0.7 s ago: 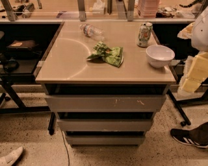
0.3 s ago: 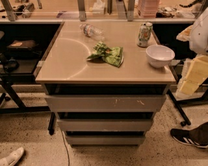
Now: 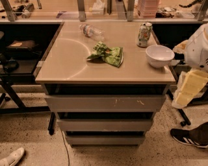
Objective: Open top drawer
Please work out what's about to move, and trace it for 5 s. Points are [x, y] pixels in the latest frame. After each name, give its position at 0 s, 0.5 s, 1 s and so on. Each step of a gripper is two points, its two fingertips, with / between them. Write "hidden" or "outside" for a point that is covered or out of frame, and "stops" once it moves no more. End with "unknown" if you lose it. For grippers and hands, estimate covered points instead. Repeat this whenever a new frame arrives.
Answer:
gray top drawer: [106, 97] [106, 97] [106, 97] [106, 97] [106, 97] [106, 97] [106, 97] [106, 97] [105, 99] [105, 101] [105, 103]
robot gripper with yellow fingers: [173, 50]/[175, 106] [165, 69]/[168, 123] [159, 78]/[164, 130] [152, 83]/[158, 132] [142, 92]/[147, 136] [135, 93]/[140, 133] [129, 90]/[134, 129] [129, 90]/[132, 125] [129, 94]/[130, 117] [129, 99]/[130, 113] [131, 103]/[131, 116]

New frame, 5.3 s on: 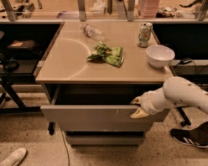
gray top drawer: [105, 103] [105, 104] [105, 107] [105, 110] [104, 116] [104, 117] [104, 117] [104, 117] [104, 118] [104, 120] [104, 121]
robot gripper with yellow fingers: [131, 103]/[131, 116] [132, 103]/[133, 120] [136, 103]/[140, 134] [142, 116]/[145, 141] [144, 127]/[146, 142] [145, 128]/[147, 142] [145, 128]/[147, 142] [141, 124]/[149, 157] [145, 131]/[151, 165] [147, 136]/[152, 165] [148, 138]/[153, 165]

